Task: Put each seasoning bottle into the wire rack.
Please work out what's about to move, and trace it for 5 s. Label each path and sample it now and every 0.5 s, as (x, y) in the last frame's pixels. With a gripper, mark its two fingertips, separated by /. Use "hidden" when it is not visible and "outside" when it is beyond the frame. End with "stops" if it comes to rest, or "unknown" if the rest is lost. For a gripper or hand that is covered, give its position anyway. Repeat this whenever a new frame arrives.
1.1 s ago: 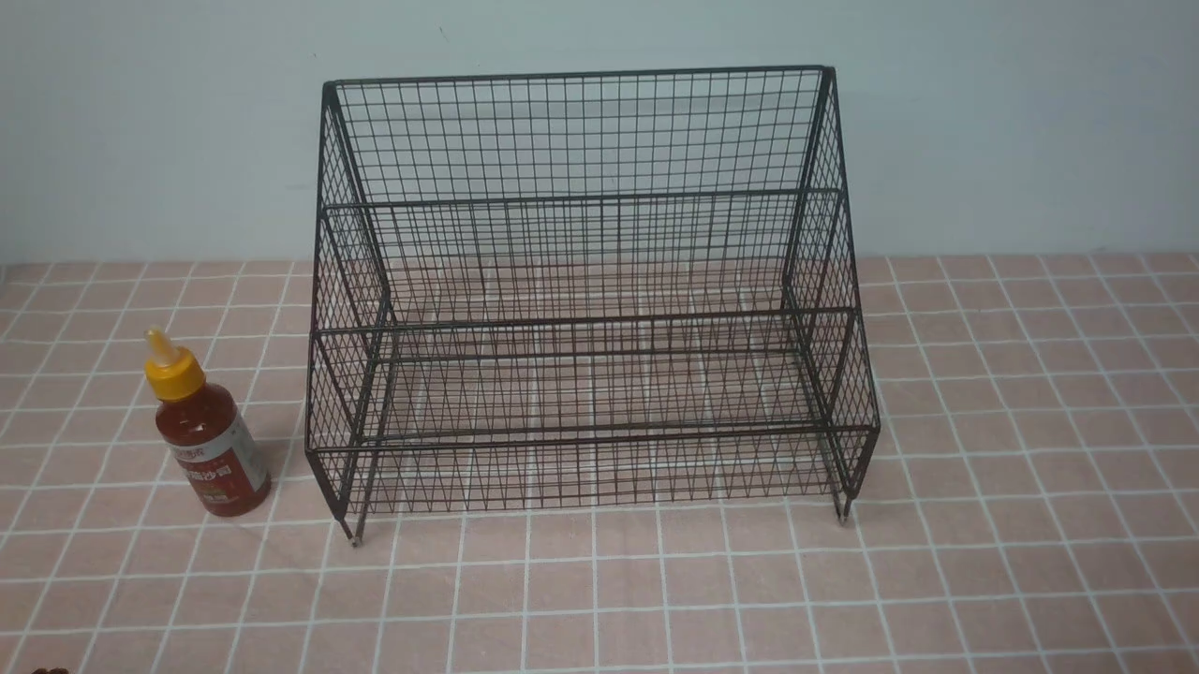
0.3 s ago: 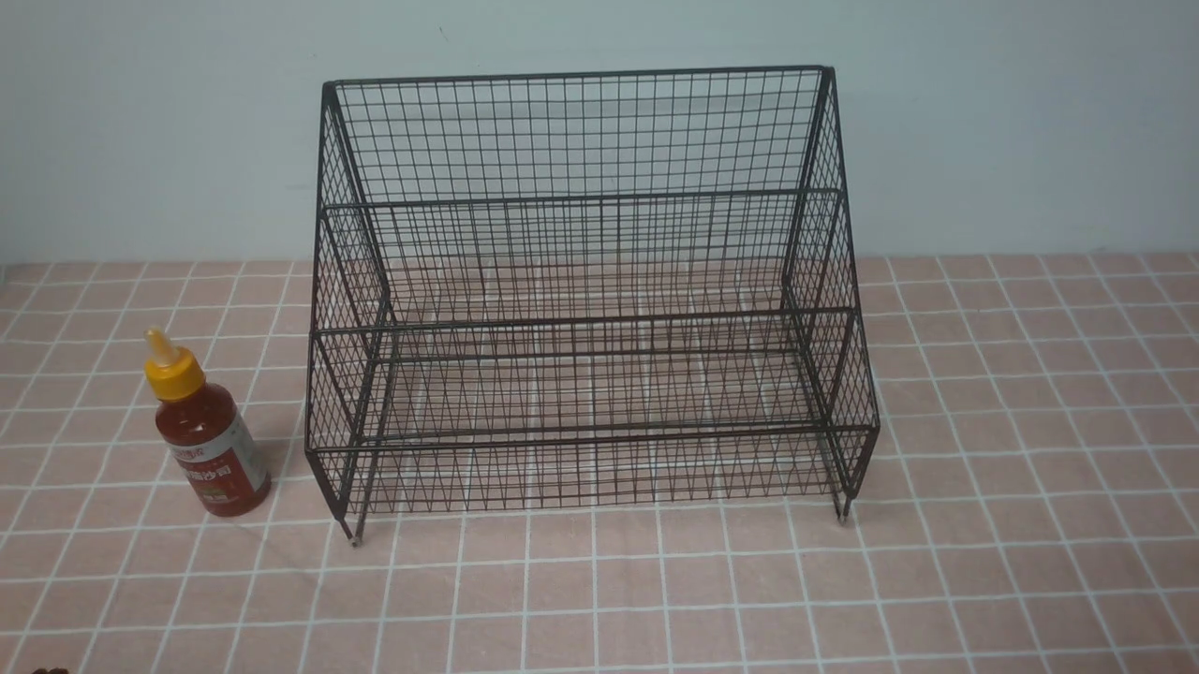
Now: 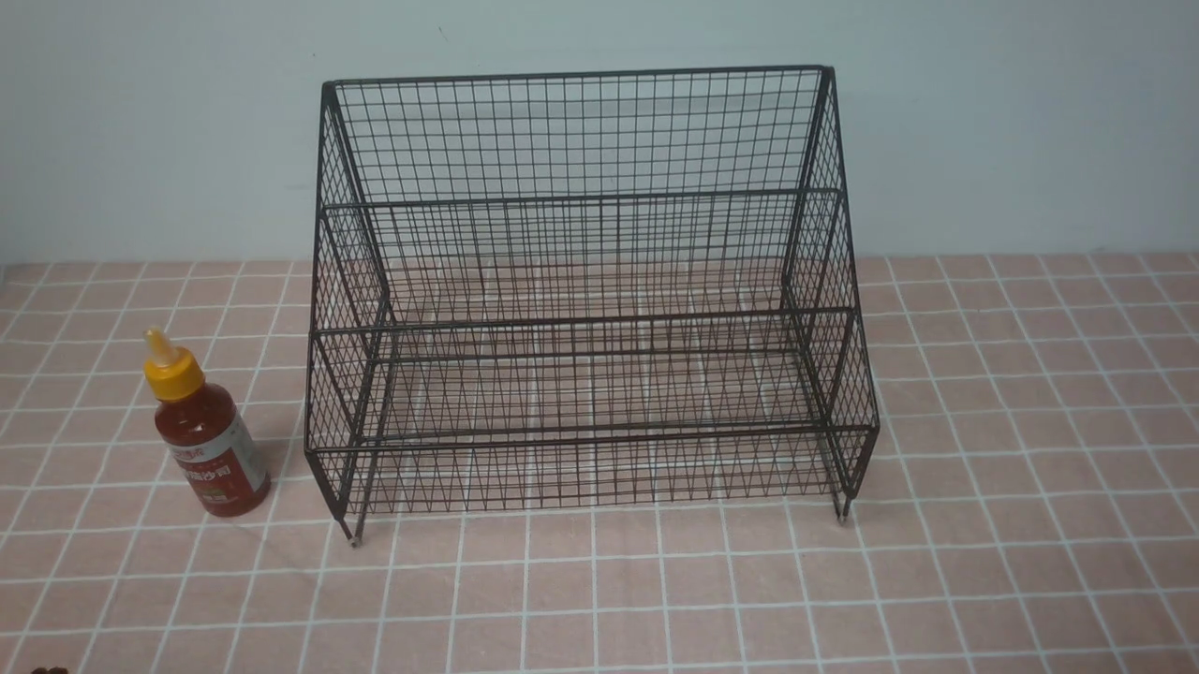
red sauce bottle with yellow cap: (208, 433) (208, 433) (208, 433) (208, 433) (208, 433) (206, 433) (182, 417) (154, 310) (288, 288) (418, 341) (441, 388)
robot's left gripper: outside outside outside (64, 289)/(161, 273) (76, 282)/(175, 263) (132, 350)/(219, 336) (157, 354)/(201, 348) (27, 225)/(85, 219) (317, 199)/(365, 203) (408, 258)/(451, 263) (431, 312)/(473, 318)

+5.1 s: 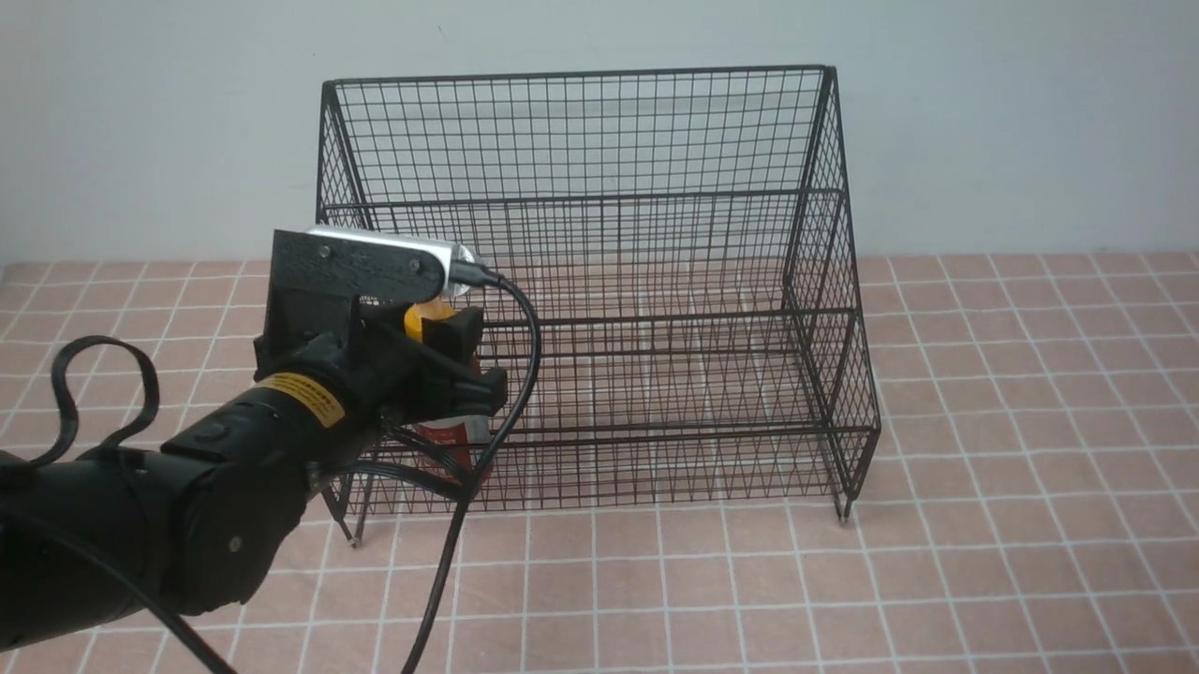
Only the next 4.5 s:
robot's left gripper: (433, 317)/(481, 323) (415, 301)/(479, 316) (309, 273)/(322, 277) (148, 301)/(148, 301) (16, 492)/(16, 492) outside outside stops

